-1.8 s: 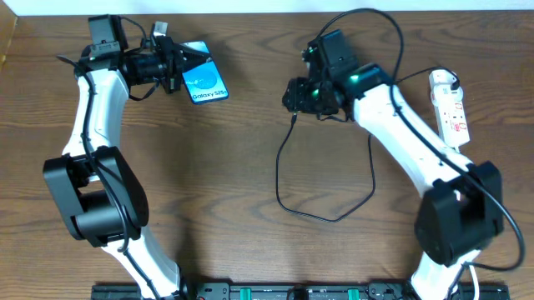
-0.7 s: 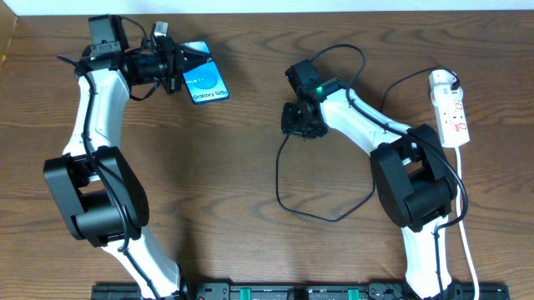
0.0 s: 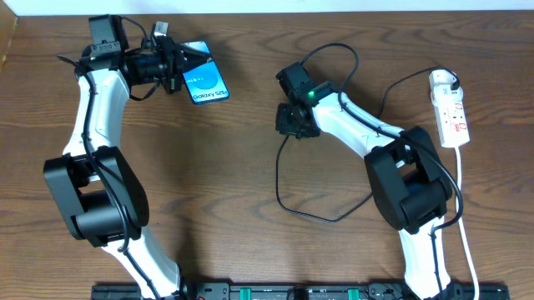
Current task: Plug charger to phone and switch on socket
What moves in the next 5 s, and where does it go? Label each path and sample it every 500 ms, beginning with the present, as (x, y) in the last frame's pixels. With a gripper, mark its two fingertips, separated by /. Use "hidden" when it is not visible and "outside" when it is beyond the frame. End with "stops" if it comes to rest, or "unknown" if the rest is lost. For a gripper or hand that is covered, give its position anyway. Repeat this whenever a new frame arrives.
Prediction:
blue-screen Galaxy phone: (204, 73) (204, 73) (204, 73) (207, 70) (212, 57) (217, 34) (222, 28) (224, 27) (226, 27) (231, 29) (231, 29)
black charging cable: (350, 152) (352, 153) (353, 153) (351, 150) (348, 144) (345, 136) (342, 131) (339, 128) stops
robot's left gripper: (210, 59)/(210, 58) (210, 59)/(210, 58) (210, 59)/(210, 58) (217, 60)/(218, 59) (217, 45)/(217, 44) (223, 11)/(223, 10) (228, 6)/(228, 5) (227, 5)/(228, 4) (228, 5)/(228, 4) (236, 7)/(236, 6) (236, 7)/(236, 6)
robot's right gripper: (279, 127)/(288, 128) (285, 127)/(285, 127) (284, 121)/(284, 121) (270, 117)/(270, 117) (264, 108)/(264, 108) (269, 91)/(269, 91) (264, 84)/(264, 84) (262, 79)/(262, 79) (255, 80)/(255, 80) (253, 81)/(253, 81) (256, 89)/(256, 89)

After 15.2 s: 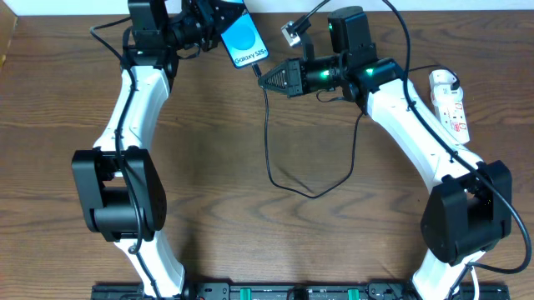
blue-screen Galaxy phone: (240, 35) (241, 34) (244, 36) (246, 57) (241, 98) (242, 124) (245, 131) (249, 136) (250, 136) stops
black charging cable: (338, 128) (338, 128) (338, 130) (337, 139) (336, 156) (340, 166) (342, 169) (343, 171) (345, 171) stops
robot's left gripper: (246, 12)/(247, 11) (247, 12)/(248, 11) (253, 14)/(253, 13) (255, 41)/(256, 40) (249, 88)/(250, 88) (250, 116)/(251, 115) (253, 124)/(254, 124) (256, 129)/(258, 128) (255, 130)/(261, 126) (251, 131)/(259, 127) (247, 130)/(256, 126)
robot's right gripper: (261, 79)/(261, 79) (261, 78)/(261, 78) (262, 83)/(265, 83) (274, 88)/(281, 89) (301, 94)/(312, 95) (301, 98)/(314, 98) stops

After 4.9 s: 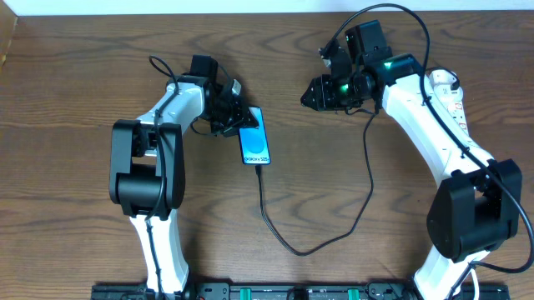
robot's left gripper: (248, 130)/(256, 126) (240, 129)/(251, 125) (223, 131)/(237, 127) (195, 81)/(213, 78) (175, 75)/(210, 69) stops
robot's right gripper: (303, 100)/(316, 100) (303, 100)/(316, 100) (303, 102)/(316, 101) (317, 96)/(330, 96) (426, 74)/(427, 75) (480, 83)/(480, 83) (477, 95)/(477, 95) (472, 97)/(472, 97) (465, 100)/(465, 100) stops

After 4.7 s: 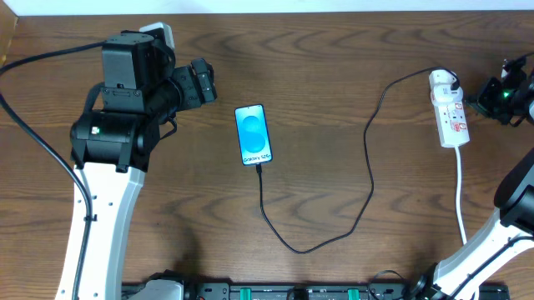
robot's right gripper: (463, 99)/(463, 99) (465, 98)/(465, 98) (460, 104)/(460, 104) (460, 103)/(460, 103) (458, 106)/(458, 106) (458, 105)/(458, 105) (455, 104)/(455, 104) (452, 103)/(452, 103) (452, 103)/(452, 103) (450, 107)/(450, 107) (472, 104)/(472, 104)

